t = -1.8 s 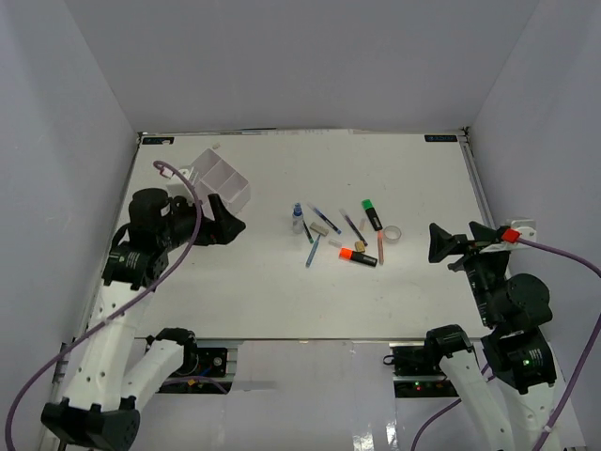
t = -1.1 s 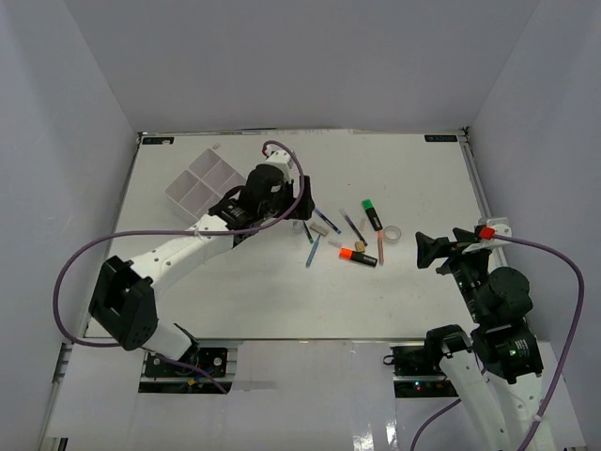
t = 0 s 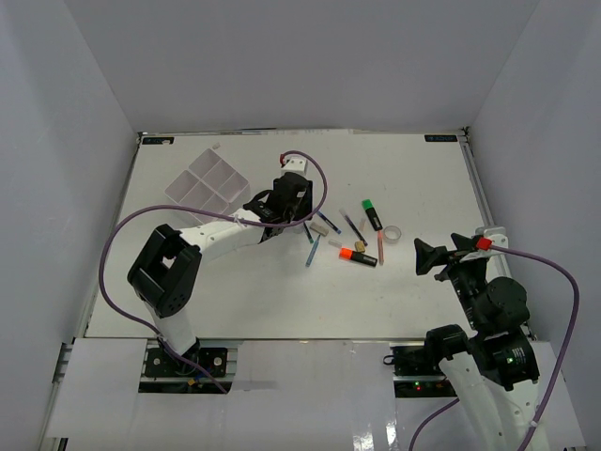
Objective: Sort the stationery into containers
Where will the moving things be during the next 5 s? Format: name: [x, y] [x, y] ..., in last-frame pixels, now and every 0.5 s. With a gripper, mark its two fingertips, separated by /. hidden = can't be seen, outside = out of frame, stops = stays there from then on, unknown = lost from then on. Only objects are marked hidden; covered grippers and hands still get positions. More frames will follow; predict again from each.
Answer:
clear spray bottle with blue cap: [298, 218] [298, 218] [291, 216] hidden hidden hidden hidden hidden [208, 171] stops
robot's left gripper: [292, 205]/[309, 206] [296, 205]/[306, 206] [292, 206]/[298, 207] [222, 134]/[229, 133] [199, 132]/[205, 131] [196, 143]/[202, 141] [198, 160]/[210, 156] [197, 158]/[224, 148] [205, 205]/[233, 199] [207, 229]/[235, 225] [208, 228]/[235, 224]
robot's right gripper: [416, 238]/[451, 233] [416, 238]/[451, 233] [416, 239]/[451, 233] [413, 241]/[447, 234] [410, 243]/[443, 235] [410, 244]/[443, 235] [409, 245]/[442, 236] [407, 243]/[440, 235] [393, 218]/[425, 213] [356, 232]/[378, 226] [352, 237]/[362, 233]

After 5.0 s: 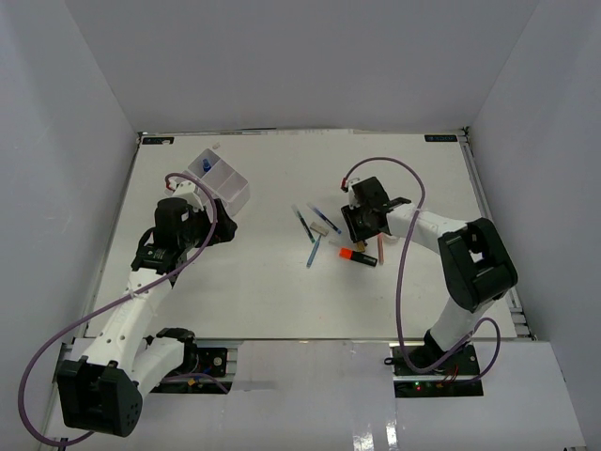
purple pen with clear cap: [353, 226] [354, 226] [352, 220] [323, 214] [282, 211] [275, 211] [270, 210] hidden hidden hidden hidden
robot's left gripper: [208, 228]/[235, 224] [208, 228]/[235, 224] [210, 229]/[237, 225] [234, 208]/[256, 203] [264, 201]/[281, 197] [276, 197]/[278, 196] [240, 182]/[242, 182] [172, 158]/[175, 156] [167, 164]/[170, 163] [167, 184]/[184, 175] [160, 175]/[189, 162]
robot's right gripper: [352, 237]/[362, 233] [353, 232]/[359, 230] [353, 226]/[354, 226] [315, 201]/[316, 200] [284, 214]/[285, 213] [278, 218]/[282, 213] [284, 234]/[306, 210] [307, 250]/[329, 227] [314, 255]/[337, 233] [320, 252]/[343, 231] [330, 222]/[348, 211]

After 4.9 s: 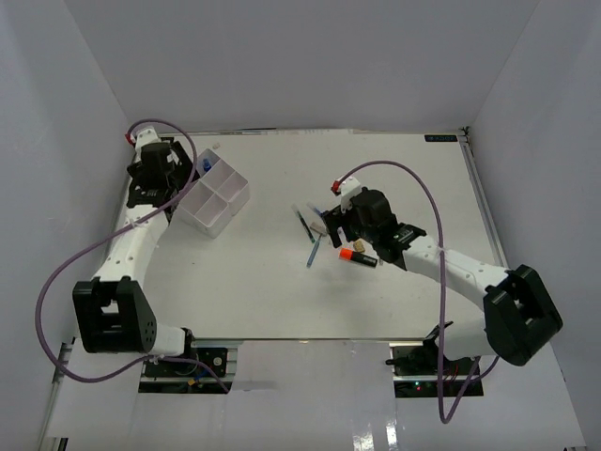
blue pen with clear cap: [325, 219] [325, 219] [325, 219] [309, 212] [294, 211] [290, 214] [262, 203] [178, 176] [177, 187] hidden hidden
robot's left gripper: [159, 182]/[187, 169] [185, 201]/[213, 195] [198, 203]/[224, 198] [237, 199]/[258, 194] [269, 198]/[287, 192] [286, 197]/[288, 196] [259, 185]/[261, 185] [159, 161]/[162, 159] [159, 172]/[162, 170] [155, 186]/[169, 173] [172, 187]/[199, 176]
robot's right gripper: [328, 229]/[352, 214] [331, 227]/[339, 221] [333, 226]/[336, 224] [328, 219]/[329, 218] [302, 231]/[304, 229] [301, 229]/[302, 228] [294, 237]/[318, 215] [301, 246]/[323, 225] [305, 253]/[327, 231] [303, 256]/[326, 234] [296, 234]/[310, 224]

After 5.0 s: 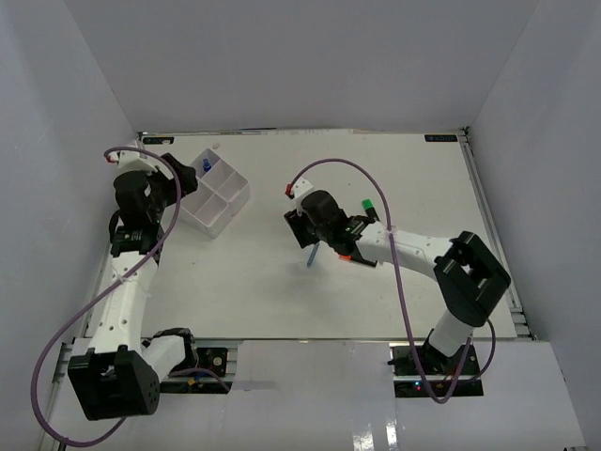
green pen with clear cap: hidden hidden [300, 225] [272, 219] [268, 217] [259, 213] [184, 177] hidden hidden hidden hidden
robot's left gripper: [166, 182]/[192, 169] [191, 201]/[215, 193] [198, 203]/[221, 195] [236, 207]/[255, 199] [264, 204]/[269, 202] [257, 197]/[259, 197] [164, 162]/[166, 161] [160, 177]/[165, 173] [154, 187]/[173, 168] [189, 188]/[213, 180] [202, 200]/[224, 193]
robot's right gripper: [296, 233]/[310, 223] [305, 242]/[315, 236] [305, 235]/[305, 235] [286, 233]/[286, 233] [281, 232]/[282, 231] [277, 241]/[300, 218] [312, 245]/[338, 227] [322, 246]/[348, 229] [337, 236]/[365, 223] [363, 213]/[386, 208] [369, 225]/[384, 222]

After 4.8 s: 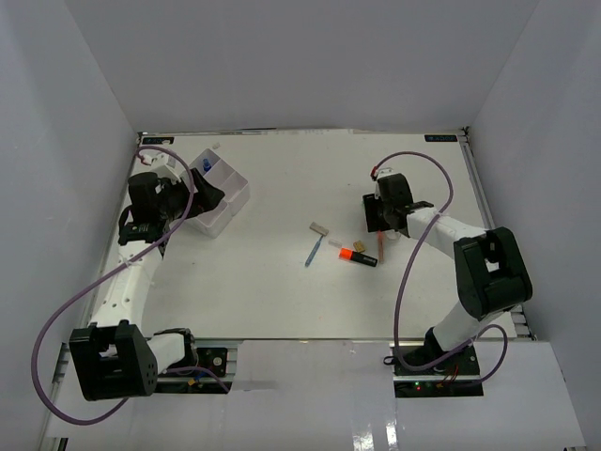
green-capped black highlighter: [372, 215] [371, 215] [361, 203] [327, 200] [301, 207] [296, 208] [246, 182] [213, 168] [219, 175] stops
robot's left gripper: [199, 199]/[222, 192] [202, 200]/[225, 194] [218, 203]/[237, 196] [263, 200]/[282, 196] [286, 199]/[301, 197] [295, 198]/[299, 197] [230, 159]/[235, 158] [204, 158]/[208, 157] [202, 166]/[211, 162] [196, 169]/[219, 159] [198, 194]/[226, 189]
robot's right gripper: [370, 224]/[387, 220] [371, 224]/[382, 222] [373, 219]/[380, 217] [321, 212]/[328, 207] [301, 221]/[308, 214] [299, 221]/[308, 211] [316, 238]/[340, 218] [329, 246]/[354, 227] [332, 245]/[357, 227] [346, 254]/[373, 240] [351, 264]/[377, 252]

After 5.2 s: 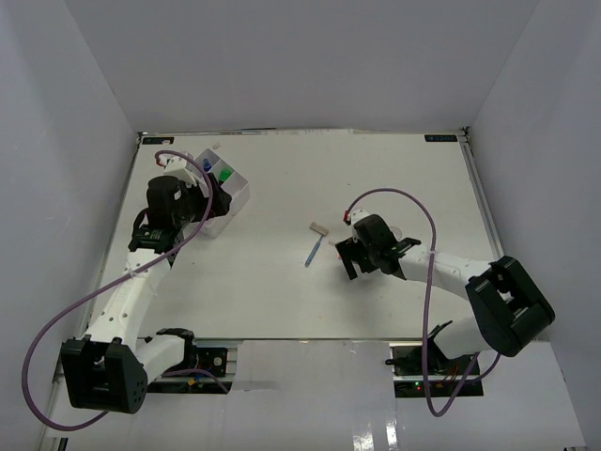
orange-capped black highlighter: [358, 256] [357, 258] [353, 261] [329, 246] [319, 233] [302, 219] [267, 196] [223, 171] [214, 172] [221, 178] [221, 178]
robot's left gripper: [202, 201]/[229, 196] [205, 201]/[232, 197] [219, 206]/[243, 203] [256, 214]/[275, 211] [295, 213]/[313, 209] [310, 215]/[315, 214] [282, 198]/[287, 197] [205, 154]/[209, 152] [203, 165]/[212, 161] [196, 168]/[222, 159] [208, 217]/[235, 214]
robot's right gripper: [349, 268]/[374, 255] [348, 268]/[367, 257] [354, 272]/[361, 268] [332, 258]/[338, 253] [320, 245]/[326, 240] [316, 240]/[323, 234] [315, 240]/[341, 223] [328, 249]/[353, 233] [332, 251]/[358, 235] [362, 239]/[393, 232] [399, 236]/[417, 238]

